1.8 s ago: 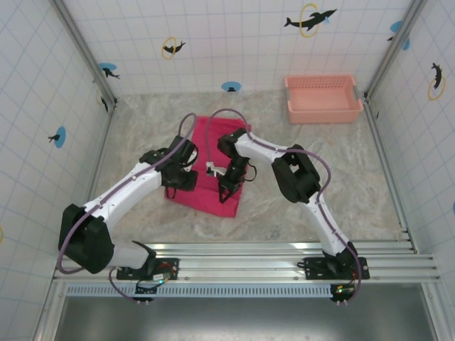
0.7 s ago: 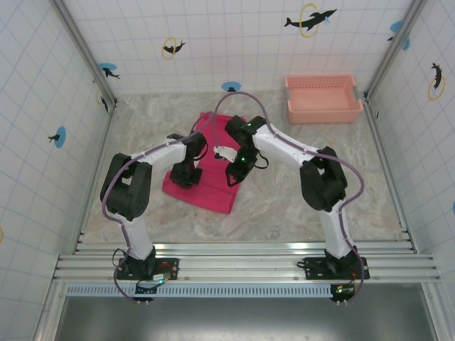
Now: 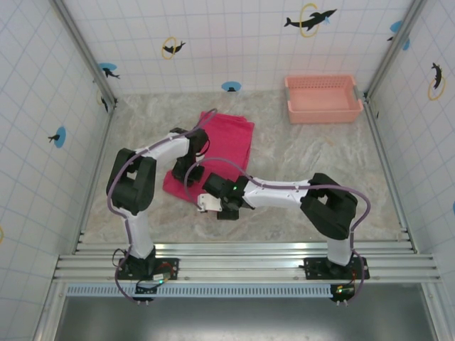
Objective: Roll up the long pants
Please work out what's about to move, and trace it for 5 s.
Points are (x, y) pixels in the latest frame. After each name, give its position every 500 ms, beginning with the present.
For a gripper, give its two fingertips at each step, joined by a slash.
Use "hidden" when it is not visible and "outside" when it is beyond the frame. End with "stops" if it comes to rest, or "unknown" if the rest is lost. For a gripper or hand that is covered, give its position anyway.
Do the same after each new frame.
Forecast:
magenta long pants: (212, 161) (213, 153) (211, 165) (213, 163) (214, 160) (216, 159) (218, 158) (220, 157) (217, 153) (213, 149) (211, 162)
robot's left gripper: (188, 185)/(190, 186) (189, 182)/(192, 183) (180, 162)/(191, 164) (173, 162)/(186, 164) (177, 164)/(189, 166) (191, 173)/(198, 175) (196, 171)/(203, 173) (196, 171)/(203, 173) (196, 171)/(203, 173) (195, 169)/(201, 172) (191, 171)/(203, 174)
robot's right gripper: (223, 215)/(223, 201) (215, 202)/(215, 197) (212, 207)/(213, 205) (219, 188)/(220, 187) (226, 185)/(227, 184) (228, 185)/(229, 185) (236, 180)/(244, 173) (226, 206)/(229, 190) (223, 197)/(225, 180) (225, 176)/(226, 173) (224, 188)/(224, 185)

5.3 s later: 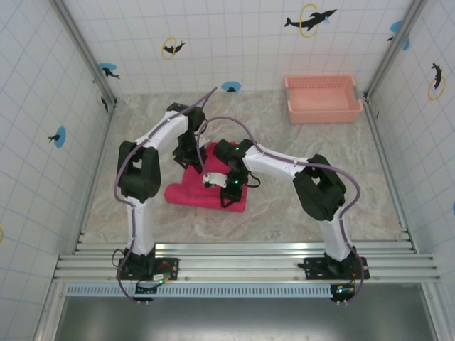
magenta long pants: (210, 180) (210, 178) (210, 176) (211, 173) (212, 171) (213, 169) (214, 168) (214, 165) (211, 163) (208, 179) (225, 166)
robot's left gripper: (187, 169)/(200, 173) (185, 179)/(196, 183) (177, 166)/(190, 171) (184, 174)/(192, 178) (194, 169)/(203, 174) (194, 170)/(203, 174) (194, 170)/(203, 174) (194, 170)/(203, 174) (191, 169)/(202, 174) (184, 155)/(196, 160) (180, 160)/(193, 166)
robot's right gripper: (224, 206)/(224, 204) (225, 189)/(226, 189) (225, 185)/(226, 186) (223, 182)/(224, 182) (223, 181)/(224, 181) (230, 171)/(239, 168) (226, 209)/(229, 190) (223, 204)/(226, 181) (222, 188)/(224, 177) (216, 198)/(218, 193) (228, 177)/(231, 178)

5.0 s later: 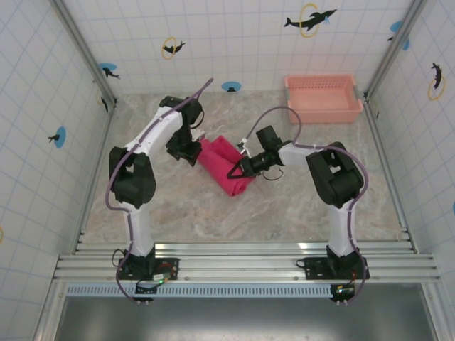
magenta long pants: (225, 166) (230, 161) (231, 159) (232, 157) (235, 157) (235, 158) (232, 160) (230, 159) (233, 147) (232, 132) (230, 124)
robot's left gripper: (180, 160)/(193, 165) (189, 160)/(212, 164) (204, 163)/(225, 158) (220, 157)/(240, 150) (221, 159)/(242, 155) (221, 159)/(242, 157) (220, 160)/(242, 158) (220, 161)/(242, 157) (220, 158)/(241, 151) (209, 108)/(223, 93) (201, 95)/(207, 75)
robot's right gripper: (228, 177)/(231, 177) (231, 171)/(233, 173) (231, 169)/(233, 171) (229, 169)/(231, 171) (243, 169)/(253, 174) (250, 169)/(261, 176) (234, 168)/(244, 175) (225, 159)/(234, 169) (229, 162)/(232, 164) (236, 125)/(239, 126) (232, 135)/(236, 135)

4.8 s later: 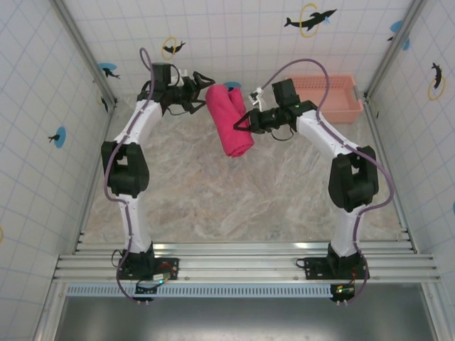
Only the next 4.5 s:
magenta long pants: (230, 121) (242, 119) (307, 77) (317, 80) (321, 91) (318, 96) (316, 99) stops
robot's left gripper: (206, 102)/(214, 83) (196, 89)/(202, 69) (175, 134)/(189, 119) (169, 153)/(187, 141) (168, 157)/(187, 147) (168, 159)/(187, 149) (159, 158)/(180, 154) (156, 166)/(178, 172) (162, 154)/(184, 163) (161, 154)/(183, 162)
robot's right gripper: (235, 126)/(238, 128) (241, 124)/(245, 125) (299, 84)/(302, 89) (306, 85)/(309, 90) (309, 94)/(311, 99) (314, 83)/(324, 103) (330, 63)/(353, 79) (315, 162)/(340, 164) (300, 158)/(323, 154) (300, 158)/(324, 153)

